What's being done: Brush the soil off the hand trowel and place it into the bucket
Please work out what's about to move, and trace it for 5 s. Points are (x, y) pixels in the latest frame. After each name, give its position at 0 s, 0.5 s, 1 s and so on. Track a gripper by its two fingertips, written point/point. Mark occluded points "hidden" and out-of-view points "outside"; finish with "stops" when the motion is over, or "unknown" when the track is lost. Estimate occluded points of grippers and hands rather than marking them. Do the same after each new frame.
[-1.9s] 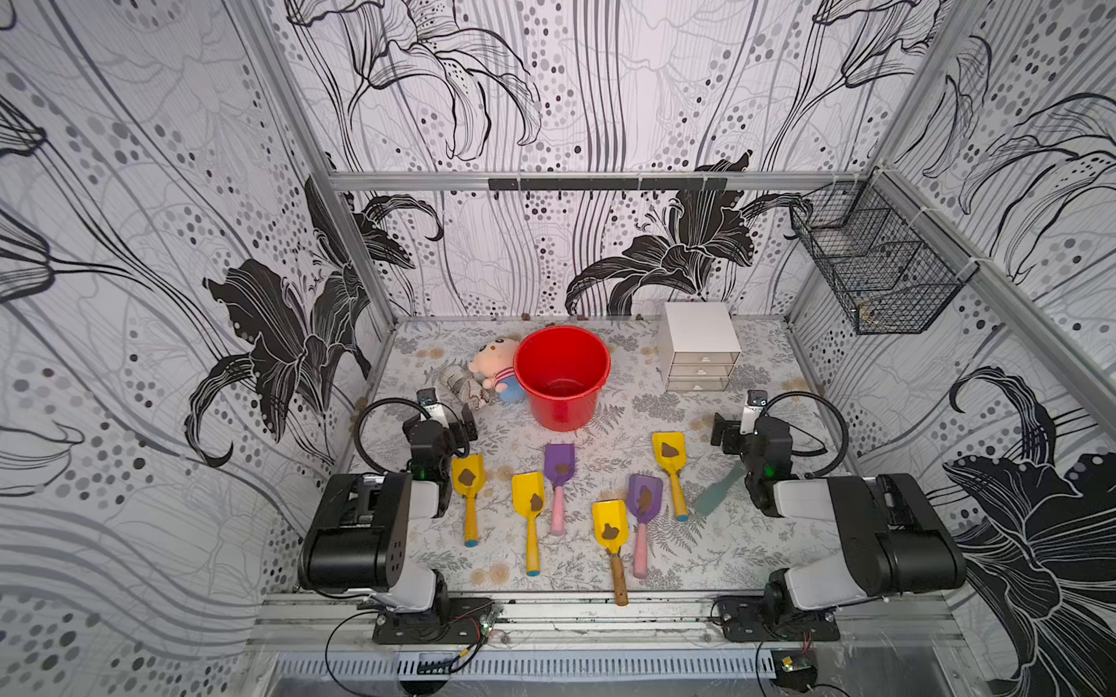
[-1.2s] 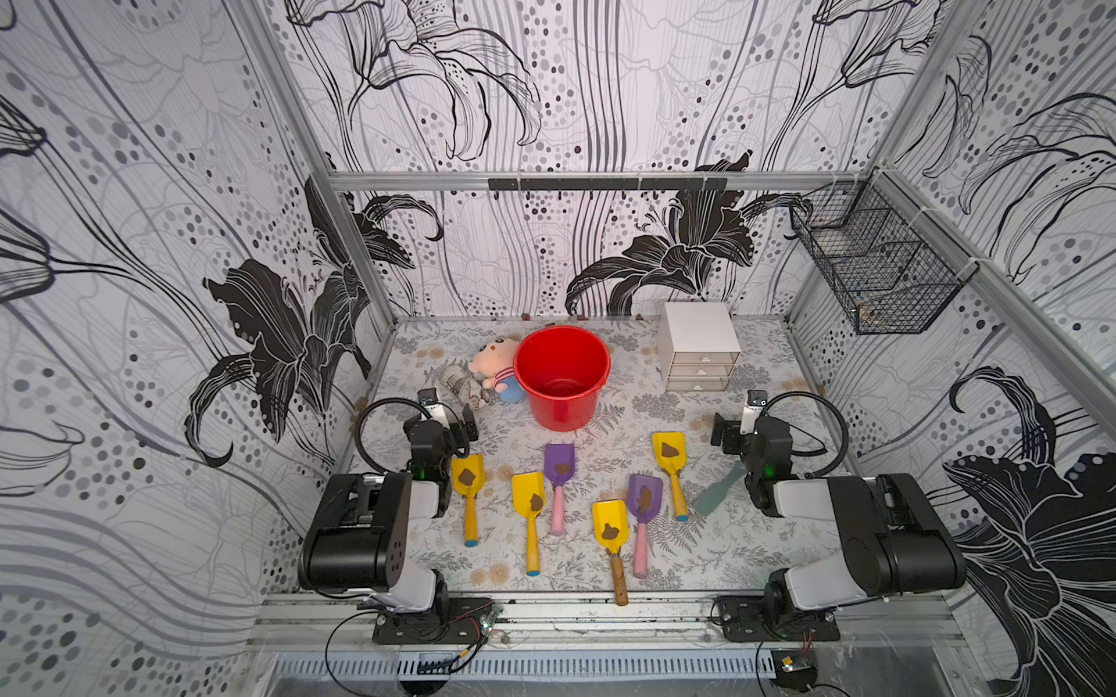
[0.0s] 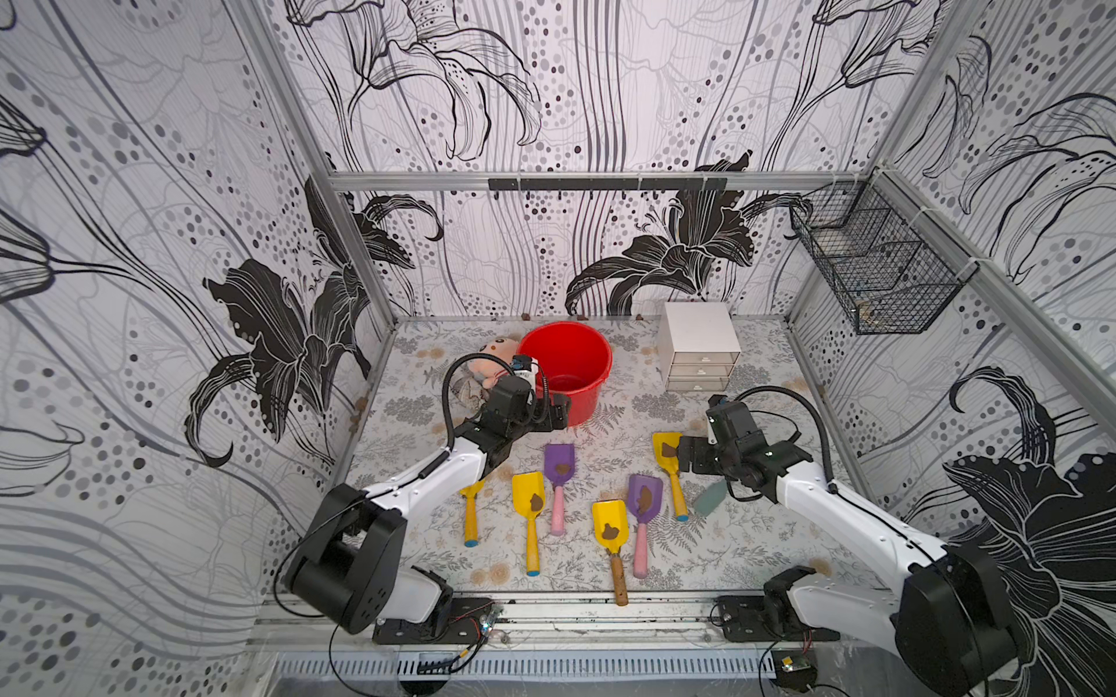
purple trowel with pink handle: (558, 479) (558, 479) (560, 479) (561, 479) (564, 480) (582, 463) (607, 440) (612, 447) (615, 431) (612, 420) (610, 418)
brown soil clump: (561, 469) (561, 469) hidden hidden hidden hidden (611, 435) (620, 444) (625, 429) (621, 418) (619, 416)
robot's left gripper: (533, 400)/(568, 399) (543, 404)/(577, 403) (551, 479)/(586, 480) (548, 511)/(576, 512) (559, 510)/(573, 510) (566, 492)/(575, 495) (585, 473)/(592, 479) (582, 475)/(589, 482) (562, 434)/(583, 438) (578, 432)/(586, 427) (578, 433)/(585, 429)
robot's right gripper: (678, 452)/(720, 454) (673, 464)/(707, 467) (665, 459)/(695, 462) (659, 458)/(689, 461) (657, 457)/(686, 460) (644, 446)/(668, 449) (629, 426)/(639, 430) (628, 429)/(629, 430) (640, 411)/(641, 413) stops

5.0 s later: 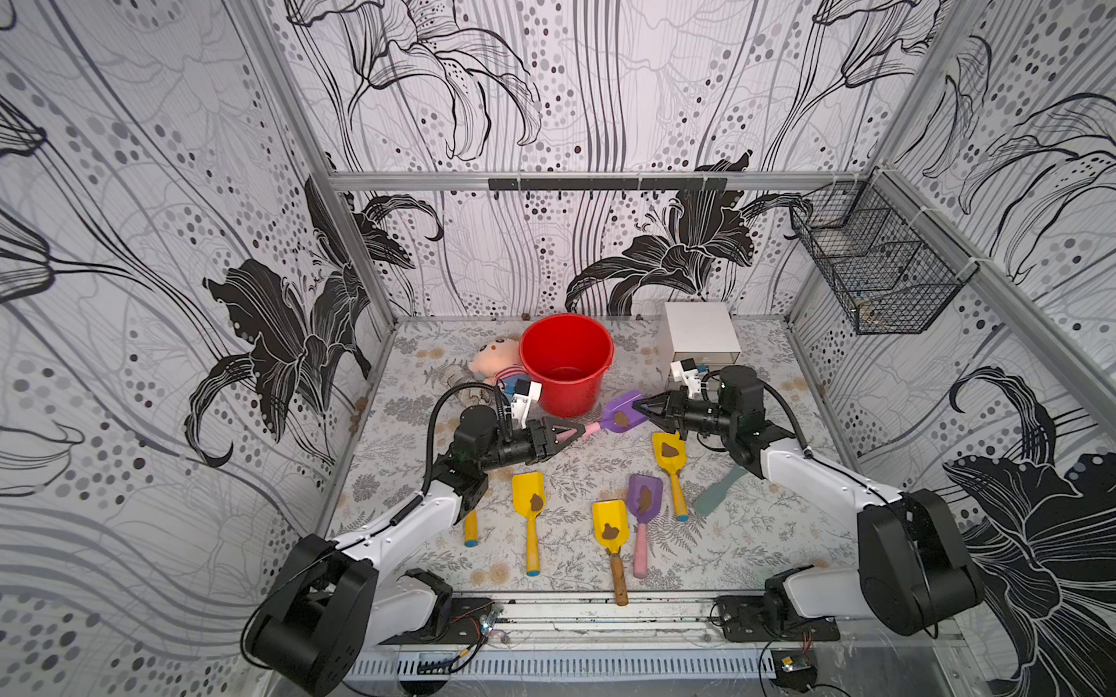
purple trowel with pink handle: (610, 418) (610, 425) (607, 436) (607, 441) (579, 446) (584, 446) (582, 450) (573, 468) (580, 478) stops
pale green brush: (718, 488) (718, 488) (718, 488) (718, 488) (718, 488) (718, 488) (719, 499) (714, 502) (715, 501) (709, 491) (677, 455)
brown soil clump: (619, 416) (619, 425) (616, 436) (616, 441) (586, 443) (593, 443) (593, 443) hidden hidden (588, 472) (588, 471)
robot's left gripper: (578, 433)/(585, 429) (577, 445)/(601, 458) (578, 451)/(591, 465) (582, 456)/(589, 463) (562, 465)/(571, 469) (569, 463)/(578, 468) (565, 464)/(574, 468) (560, 483)/(569, 486) (567, 491)/(576, 494) (565, 494)/(581, 499) (571, 459)/(601, 469)
robot's right gripper: (635, 404)/(635, 406) (632, 412)/(633, 414) (627, 421)/(628, 423) (627, 424)/(630, 429) (685, 434)/(714, 449) (701, 452)/(732, 469) (713, 489)/(745, 508) (707, 503)/(738, 513) (709, 510)/(724, 514) (711, 504)/(721, 507) (684, 469)/(692, 470)

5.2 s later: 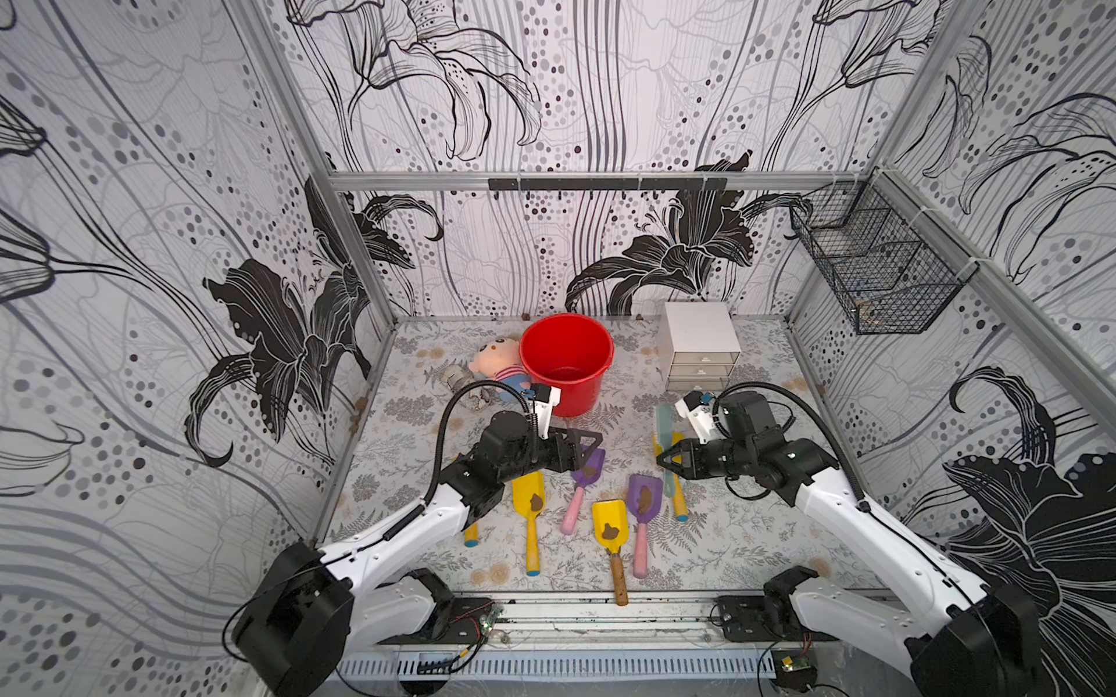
pale green brush: (664, 441) (638, 453) (636, 457) (587, 427) (572, 414) (570, 414) (595, 404) (637, 387) (658, 397) (660, 412) (653, 423)
robot's left gripper: (578, 434)/(603, 439) (621, 418)/(638, 416) (620, 416)/(623, 414) (572, 403)/(572, 401) (557, 397)/(557, 395) (554, 399)/(554, 398) (554, 402)/(553, 400) (555, 442)/(572, 433) (556, 509)/(586, 514) (564, 517)/(582, 521) (568, 510)/(578, 513)
robot's right gripper: (658, 460)/(664, 459) (627, 459)/(632, 457) (621, 455)/(629, 451) (601, 433)/(615, 437) (585, 422)/(589, 426) (580, 423)/(582, 425) (582, 421)/(582, 422) (643, 396)/(643, 397) (667, 406)/(668, 407) (667, 414)/(668, 415) (664, 427)/(665, 429)

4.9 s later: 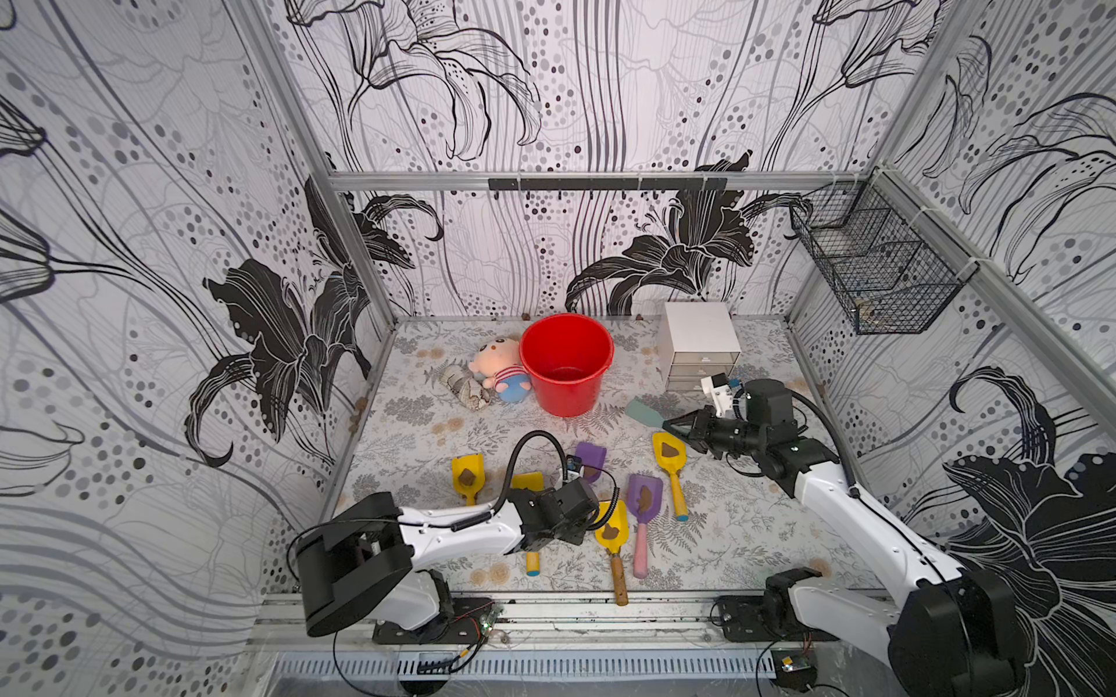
purple trowel with pink handle: (586, 477) (572, 434) (582, 438) (583, 441) (581, 443) (580, 444) (579, 444) (575, 451) stops
pale green brush: (656, 420) (643, 437) (622, 442) (619, 441) (624, 434) (624, 434) (621, 441) (638, 422) (616, 448) (621, 427) (625, 428)
brown soil clump: (589, 469) (579, 427) hidden hidden hidden hidden hidden (626, 434) stops
robot's left gripper: (568, 514)/(578, 517) (559, 476)/(568, 478) (563, 481)/(572, 484) (559, 481)/(568, 485) (560, 479)/(569, 483) (559, 480)/(568, 484) (557, 479)/(566, 483) stops
robot's right gripper: (664, 425)/(666, 426) (656, 444)/(657, 445) (625, 447)/(626, 448) (631, 437)/(632, 438) (634, 433)/(635, 433) (624, 447)/(625, 447) (630, 442)/(630, 443) (649, 425)/(650, 426) (620, 447)/(620, 448) (622, 436)/(623, 436) (643, 424)/(644, 425)

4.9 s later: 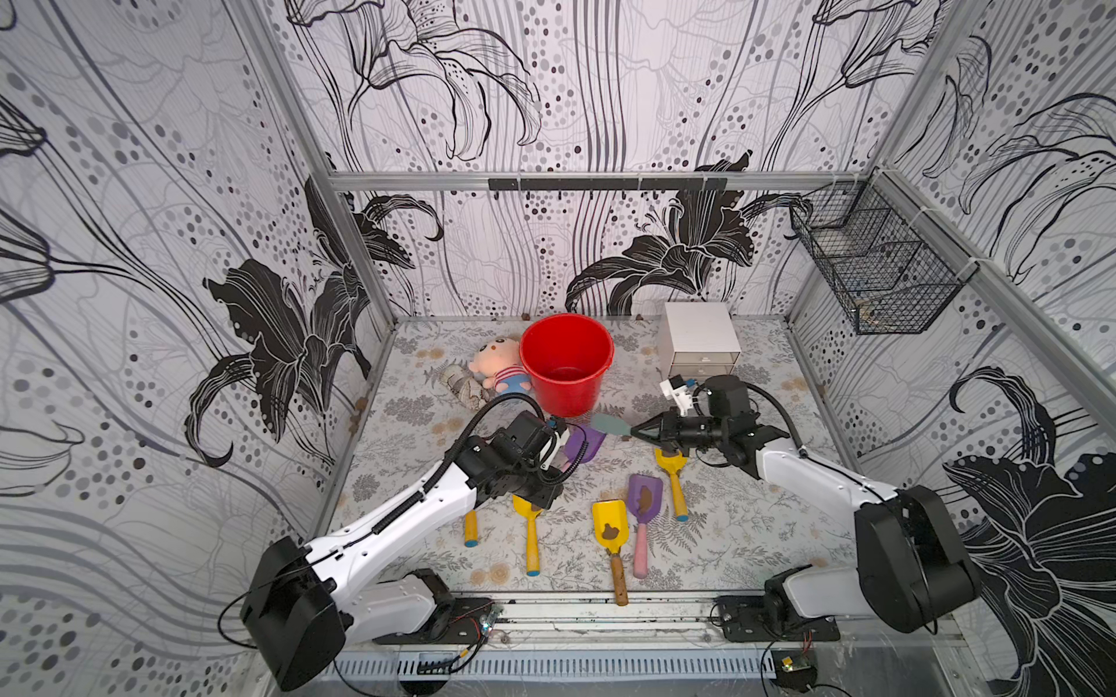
purple trowel with pink handle: (575, 453) (558, 444) (547, 441) (544, 447) (549, 455) (557, 459) (560, 456) stops
pale green brush: (623, 429) (635, 427) (626, 451) (601, 476) stops
robot's left gripper: (551, 485)/(560, 489) (539, 478)/(548, 480) (531, 470)/(542, 471) (525, 479)/(535, 479) (531, 489)/(541, 490) (537, 488)/(546, 488) (542, 482)/(552, 482) (544, 482)/(553, 483) stops
robot's right gripper: (633, 431)/(634, 431) (649, 432)/(650, 431) (635, 460)/(637, 458) (611, 484)/(612, 482) (603, 467)/(603, 464) (603, 474)/(603, 471) (612, 486)/(612, 484) (603, 485)/(603, 482) (617, 486)/(618, 484) stops

